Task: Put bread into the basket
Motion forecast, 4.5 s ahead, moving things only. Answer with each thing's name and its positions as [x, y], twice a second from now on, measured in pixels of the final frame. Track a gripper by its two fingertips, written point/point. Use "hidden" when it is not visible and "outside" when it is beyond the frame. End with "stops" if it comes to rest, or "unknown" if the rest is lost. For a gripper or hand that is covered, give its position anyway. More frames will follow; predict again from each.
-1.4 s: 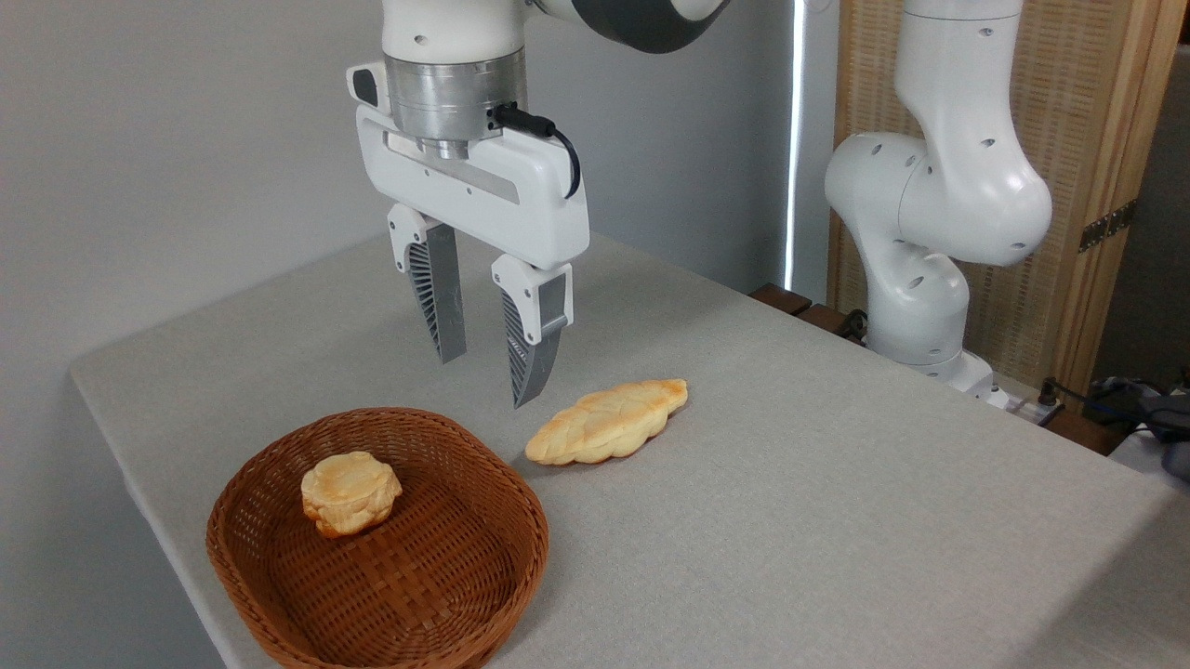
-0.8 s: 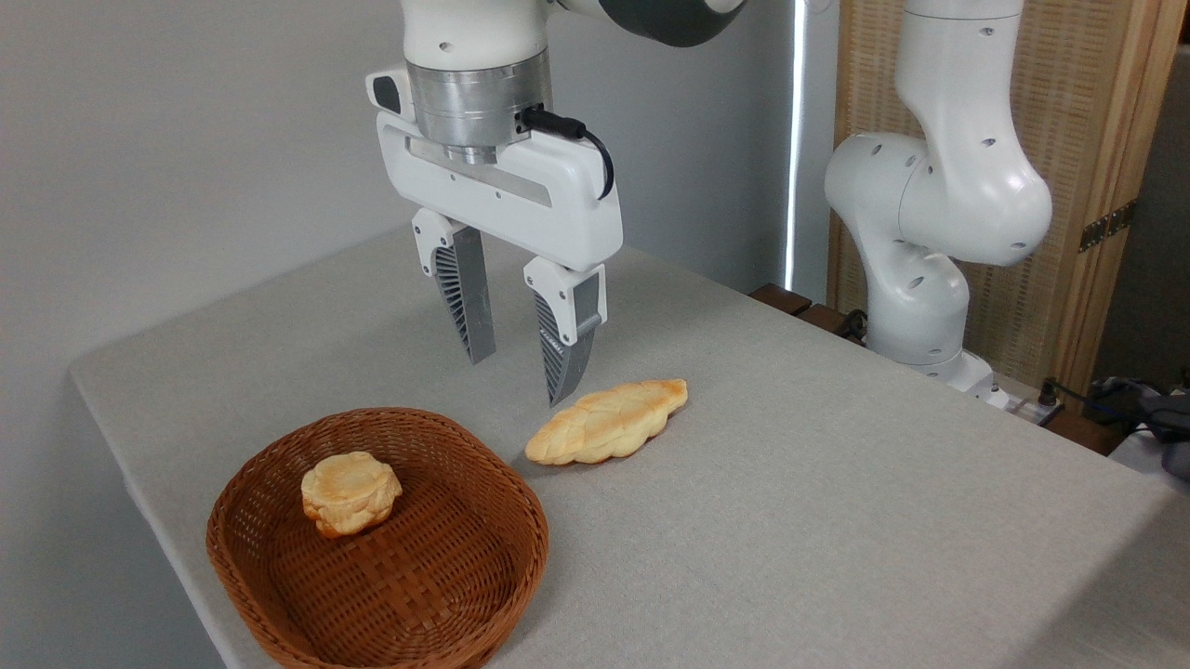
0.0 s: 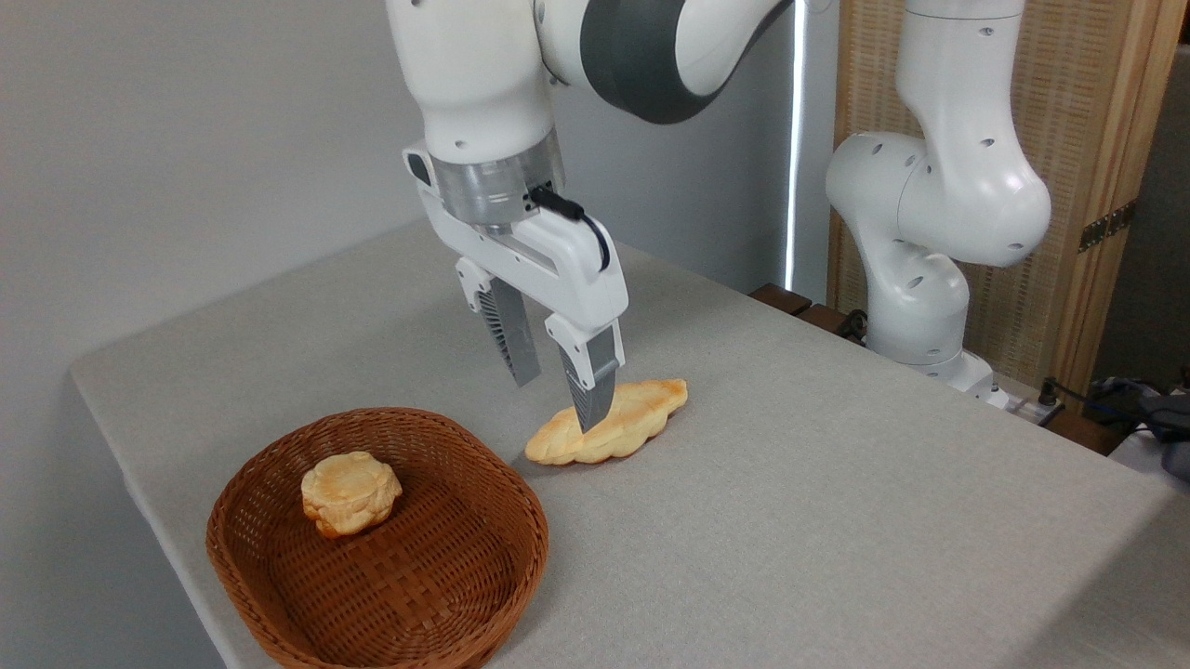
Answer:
long golden bread: [608, 420] [608, 420] [608, 420] [606, 420] [608, 422] [608, 422] [595, 413] [531, 387] [409, 409] [377, 463]
robot gripper: [524, 385]/[588, 431] [546, 396]/[596, 441] [567, 407]/[604, 452] [575, 418]/[608, 461] [582, 427]/[604, 457] [580, 424]/[601, 452] [566, 402]/[585, 428] [506, 368]/[522, 392] [390, 384]/[402, 408] [357, 439]/[376, 470]

